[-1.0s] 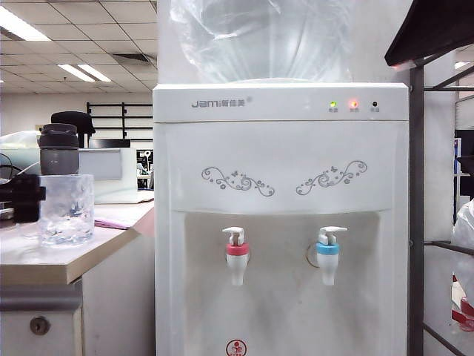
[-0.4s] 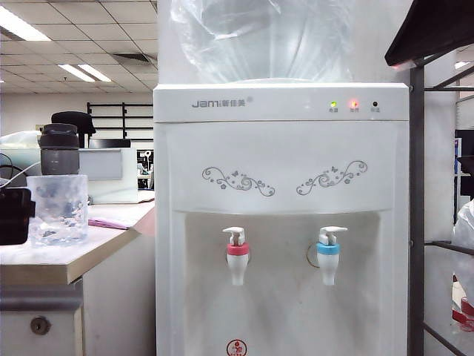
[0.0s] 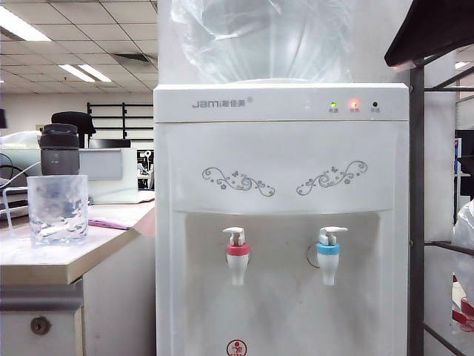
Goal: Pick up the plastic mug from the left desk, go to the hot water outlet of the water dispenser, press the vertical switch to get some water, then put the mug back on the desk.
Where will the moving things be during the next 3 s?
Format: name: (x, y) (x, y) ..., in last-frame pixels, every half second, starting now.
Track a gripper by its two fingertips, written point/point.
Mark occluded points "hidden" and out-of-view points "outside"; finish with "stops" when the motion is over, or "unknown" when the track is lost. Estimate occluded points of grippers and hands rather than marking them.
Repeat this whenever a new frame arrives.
robot's right gripper: (389, 59)/(389, 59) (391, 57)/(392, 57) (463, 73)/(463, 73) outside outside outside outside

